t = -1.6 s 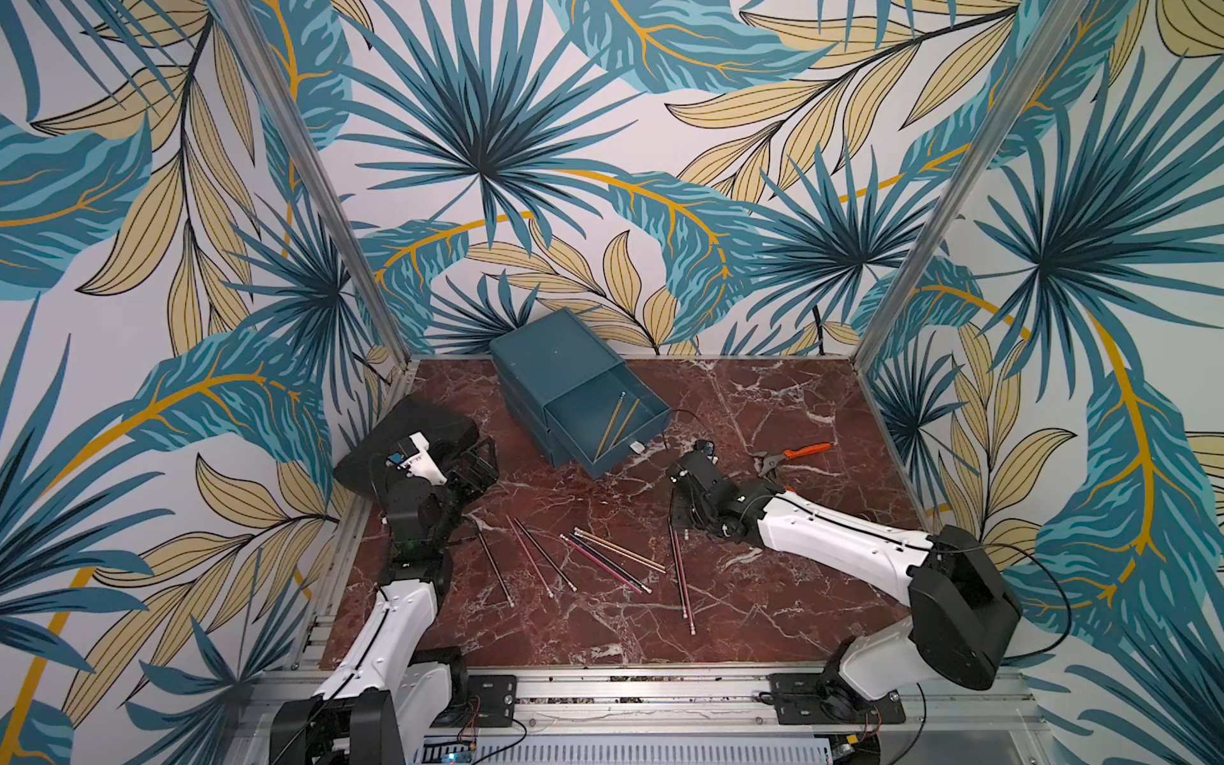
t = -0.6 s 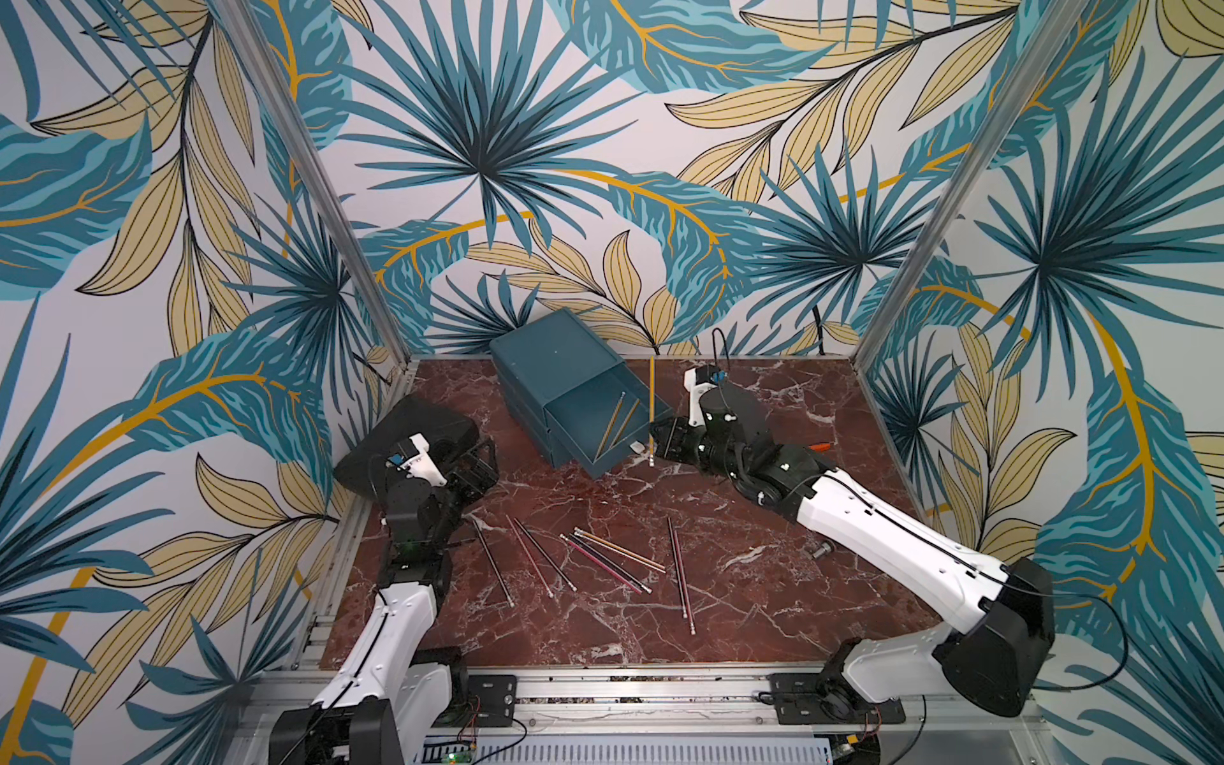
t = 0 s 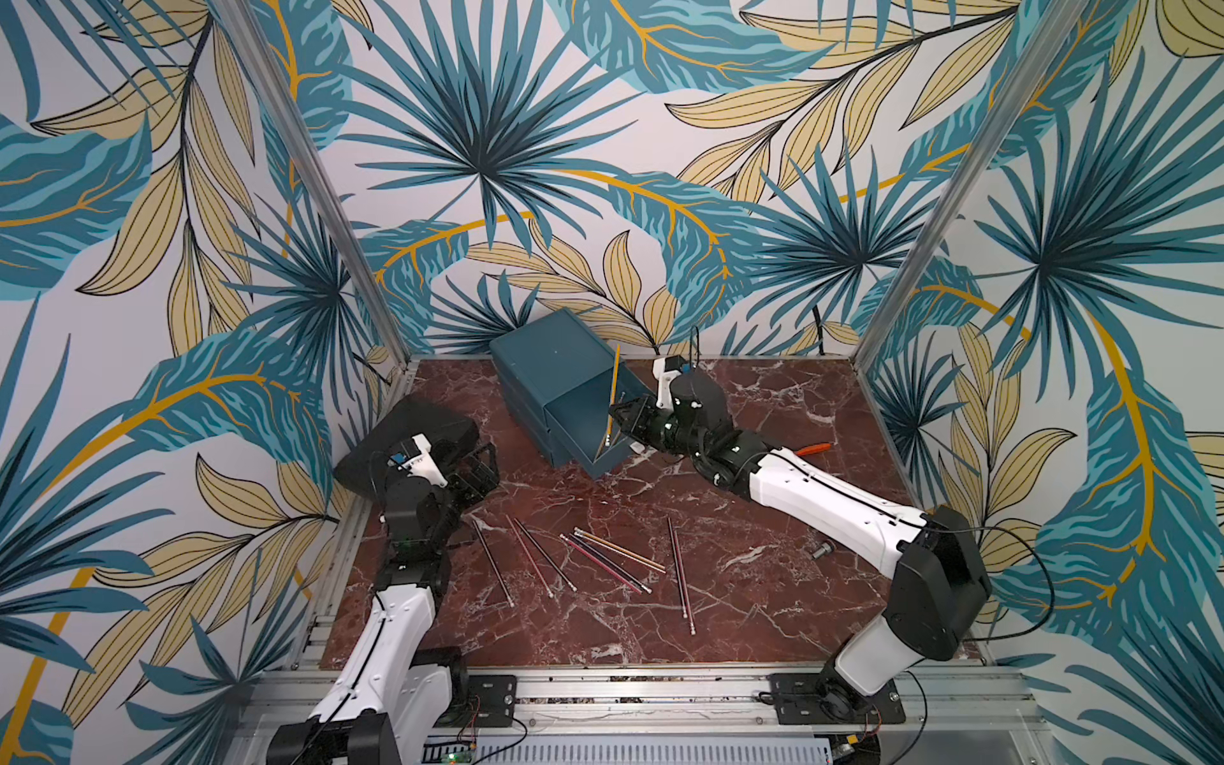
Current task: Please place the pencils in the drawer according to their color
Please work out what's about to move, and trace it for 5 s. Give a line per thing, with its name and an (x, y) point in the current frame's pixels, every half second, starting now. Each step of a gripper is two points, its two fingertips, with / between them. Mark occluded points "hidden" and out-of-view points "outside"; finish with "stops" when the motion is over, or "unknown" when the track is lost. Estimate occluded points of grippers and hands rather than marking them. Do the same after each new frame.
yellow pencil: (612, 398) (605, 409) (599, 419) stops
robot's right gripper: (610, 409)/(612, 410) (603, 410)/(605, 412) (603, 413)/(608, 417) (600, 415)/(607, 416) (643, 481)/(651, 477) (641, 547)/(648, 541) (631, 553)/(639, 547) (626, 552)/(634, 546) (616, 548)/(624, 541) (621, 546)/(627, 542) (641, 548)/(647, 545)

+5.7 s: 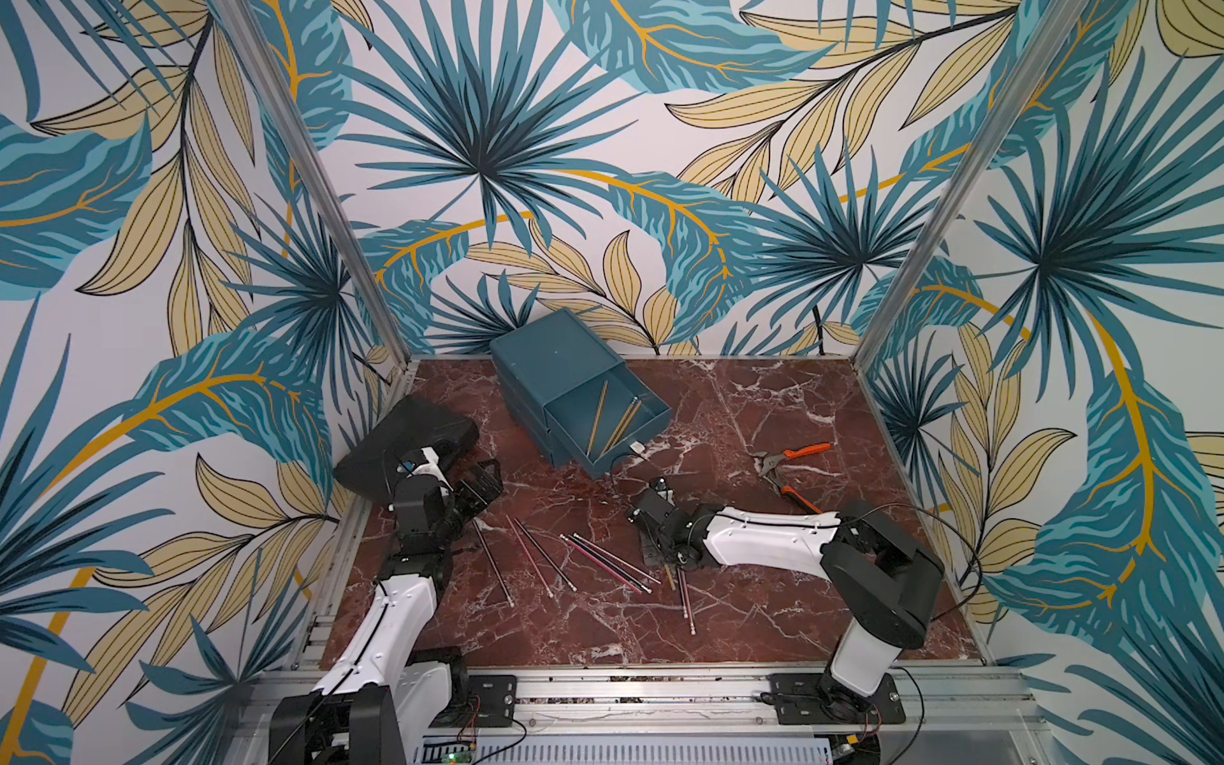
yellow pencil: (658, 539) (658, 539) (671, 536) (682, 509) (689, 455) (646, 418) (606, 385) (602, 394) (596, 401) (607, 421) (611, 425)
robot's right gripper: (657, 544)/(662, 543) (657, 543)/(660, 542) (663, 534)/(666, 534) (681, 506)/(685, 506) (688, 451)/(691, 451) (638, 393)/(641, 393) (605, 386)/(607, 386) (600, 392)/(603, 393) (595, 396)/(600, 397) (596, 402)/(605, 404) (624, 412)/(645, 413)

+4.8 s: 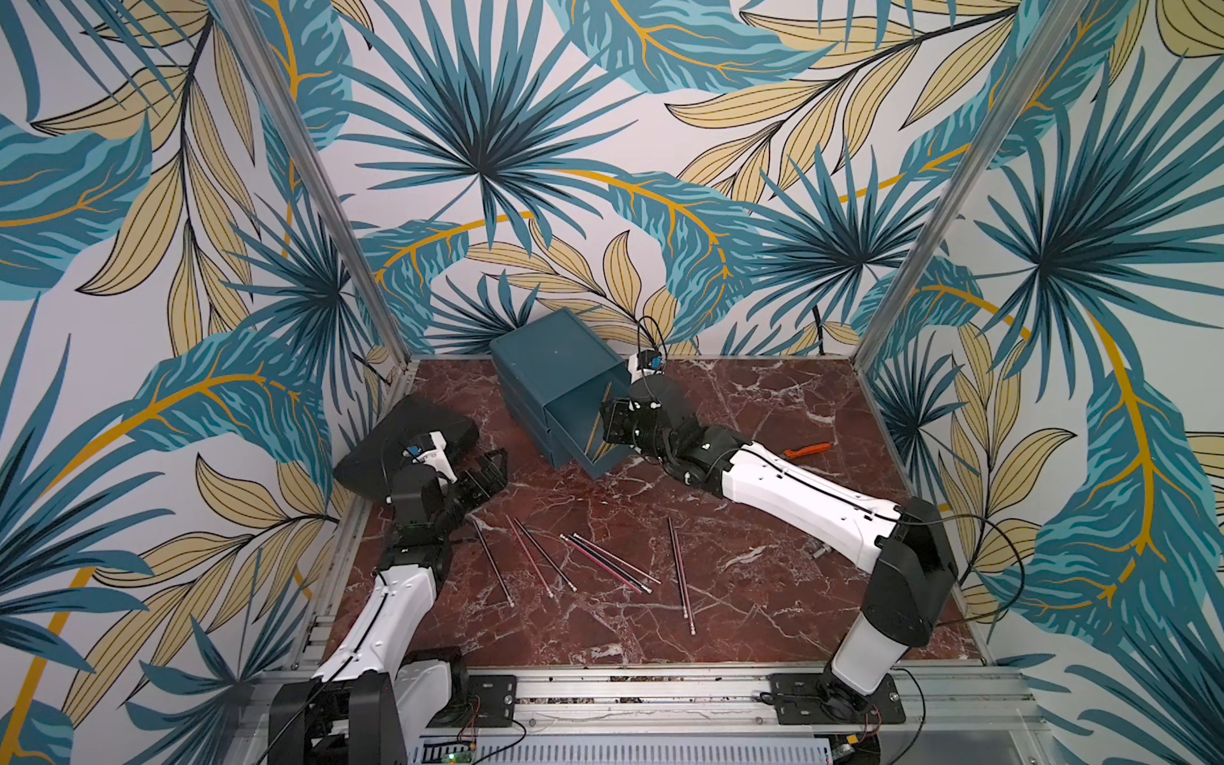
teal drawer: (608, 419) (608, 419) (608, 419) (606, 417) (594, 405) (577, 387) (566, 377) stops
robot's left gripper: (470, 471)/(504, 451) (482, 458)/(529, 455) (540, 451)/(591, 480) (547, 441)/(596, 468) (539, 428)/(591, 448) (504, 419)/(559, 425) (495, 413)/(545, 412) (490, 416)/(536, 411) stops
robot's right gripper: (601, 406)/(614, 407) (657, 424)/(691, 426) (670, 434)/(706, 439) (658, 448)/(693, 453) (638, 423)/(671, 427) (616, 401)/(648, 406) (607, 391)/(638, 398) (602, 382)/(630, 392) (609, 409)/(631, 418) (601, 409)/(612, 417) (591, 417)/(601, 424)

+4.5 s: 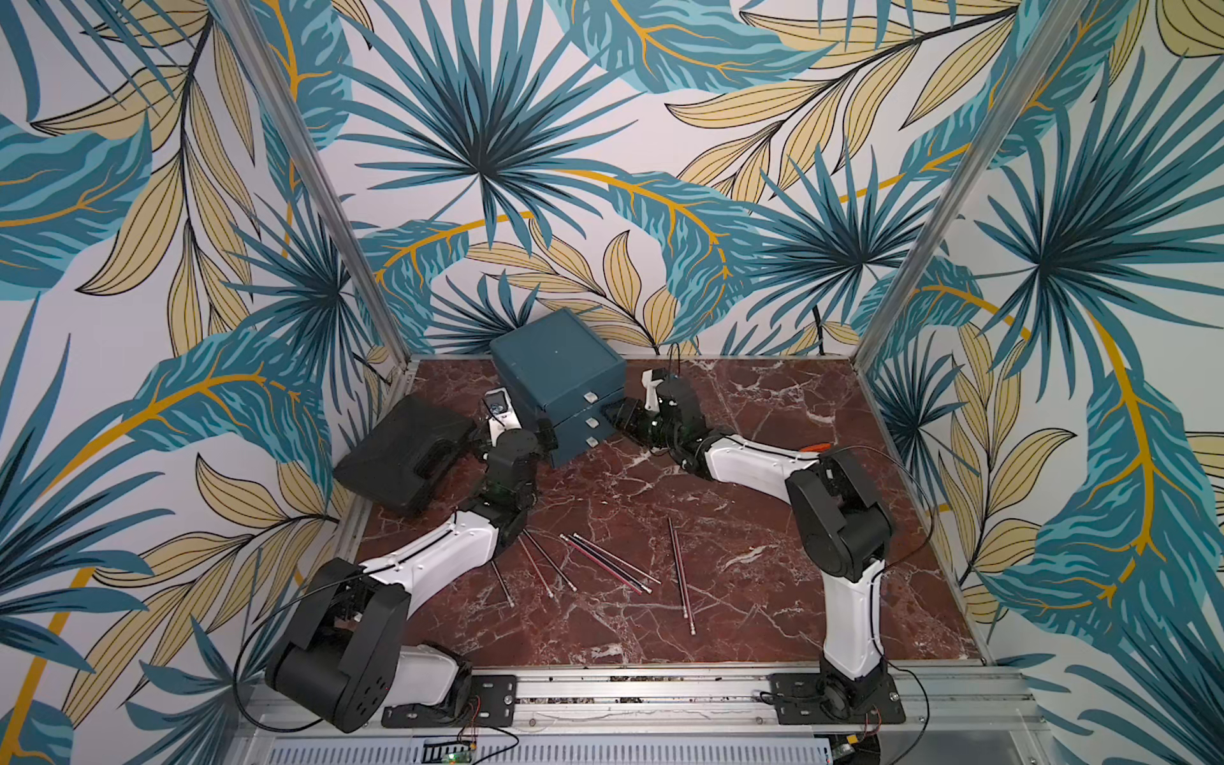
teal drawer: (568, 404) (568, 404) (568, 404) (568, 404) (581, 416) (594, 432) (600, 440) (603, 444) stops
robot's left gripper: (489, 421)/(539, 409) (485, 420)/(536, 406) (484, 427)/(536, 414) (483, 431)/(534, 417) (479, 431)/(530, 417) (476, 434)/(528, 419) (476, 435)/(527, 419) (476, 435)/(527, 419) (476, 435)/(527, 420) (472, 448)/(522, 430) (458, 504)/(502, 473)
robot's right gripper: (601, 409)/(612, 417) (591, 417)/(601, 424) (589, 423)/(593, 427) (588, 422)/(589, 423) (603, 441)/(604, 442) (621, 466)/(622, 467) (622, 475)/(623, 475) (624, 480)/(625, 481) (626, 491)/(637, 496) (666, 511)/(683, 514) (685, 558)/(704, 557)

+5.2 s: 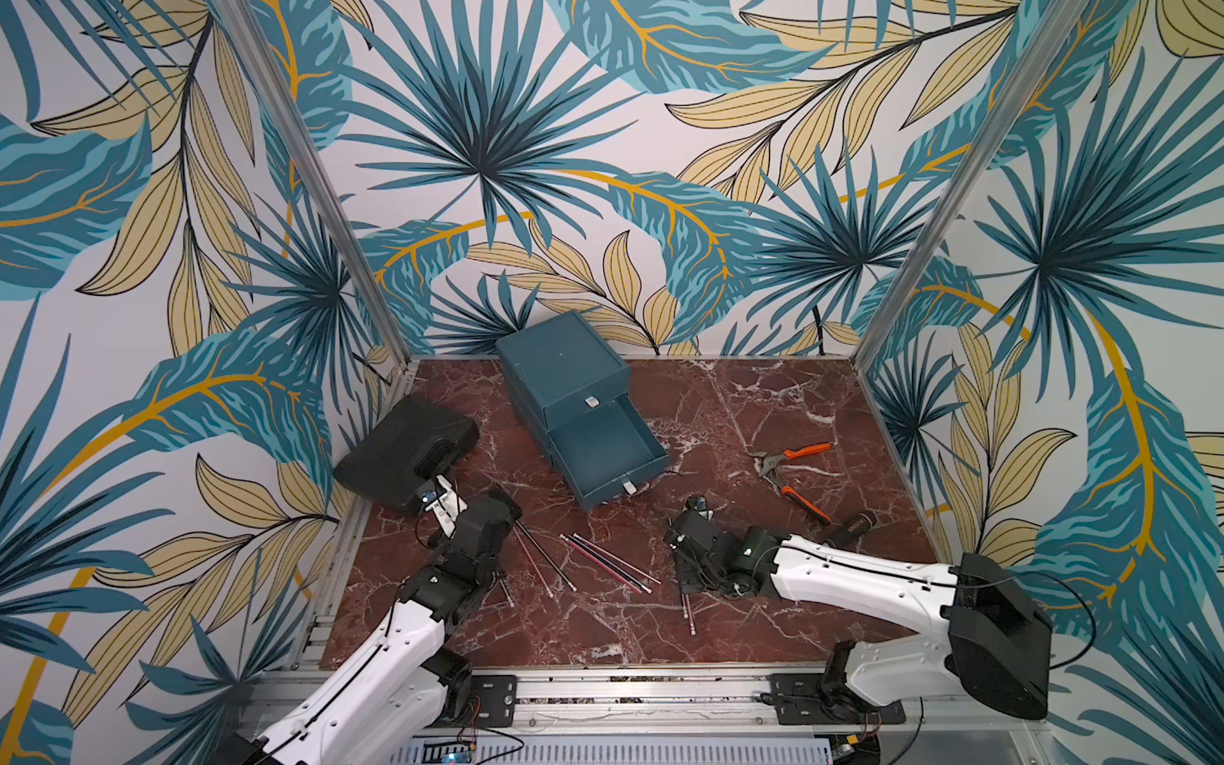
red pencil: (683, 579) (683, 579) (683, 579) (686, 579) (689, 575) (692, 570) (673, 511) (643, 451) (610, 426) (601, 435) (602, 455)
robot's left gripper: (455, 520)/(497, 487) (449, 530)/(491, 496) (448, 529)/(490, 496) (448, 529)/(490, 496) (446, 526)/(489, 493) (449, 521)/(494, 490) (450, 512)/(496, 484) (456, 502)/(503, 477) (462, 496)/(510, 475) stops
robot's right gripper: (682, 569)/(698, 567) (679, 570)/(690, 568) (681, 570)/(687, 569) (682, 573)/(688, 572) (682, 569)/(686, 569) (686, 564)/(690, 563) (678, 511)/(681, 511) (640, 439)/(643, 439) (610, 414)/(612, 415) (602, 422)/(606, 423) (598, 426)/(607, 428)

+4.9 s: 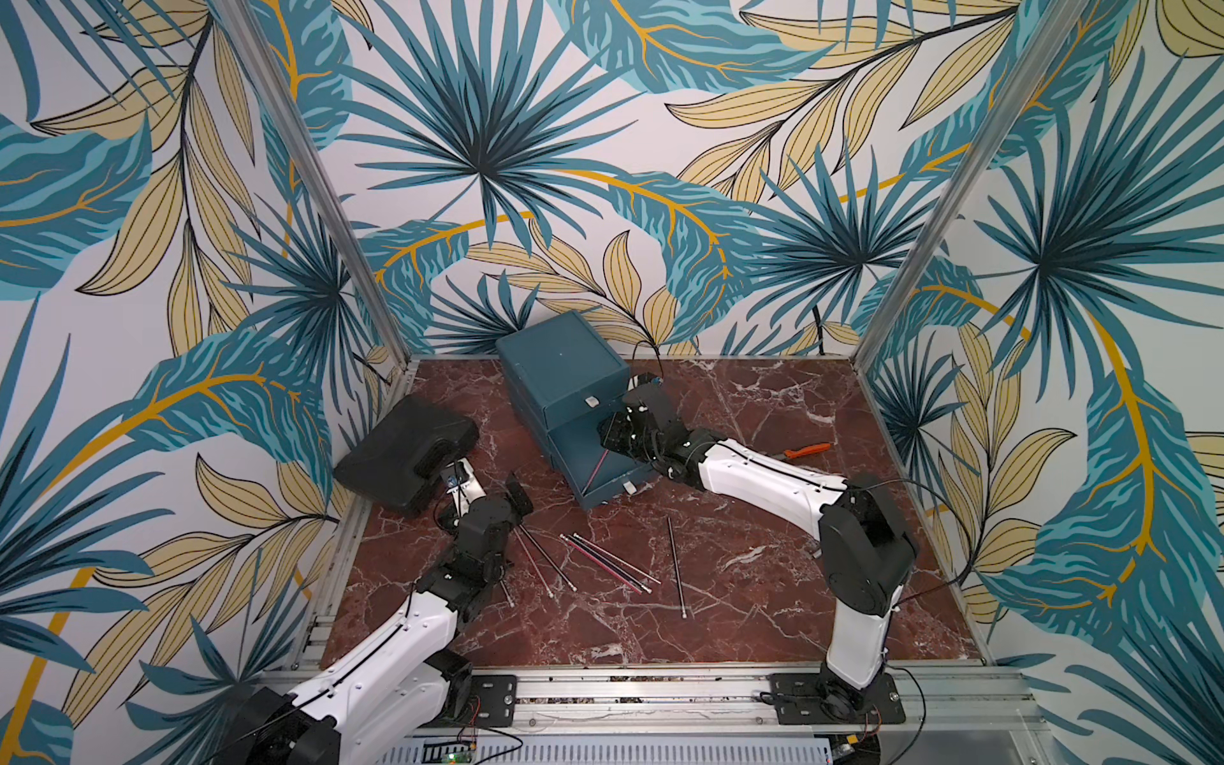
red pencil: (616, 558) (616, 558) (616, 558) (616, 558) (616, 558) (617, 559) (620, 559) (622, 560) (636, 558) (659, 563) (665, 558)
robot's right gripper: (598, 426)/(607, 429) (601, 449)/(610, 447) (629, 528)/(638, 522) (624, 558)/(631, 551) (622, 564)/(628, 558) (619, 563)/(625, 556) (613, 560)/(616, 557) (617, 559)/(619, 557) (632, 556)/(634, 554) (660, 568)/(662, 565) (658, 547)/(660, 544)

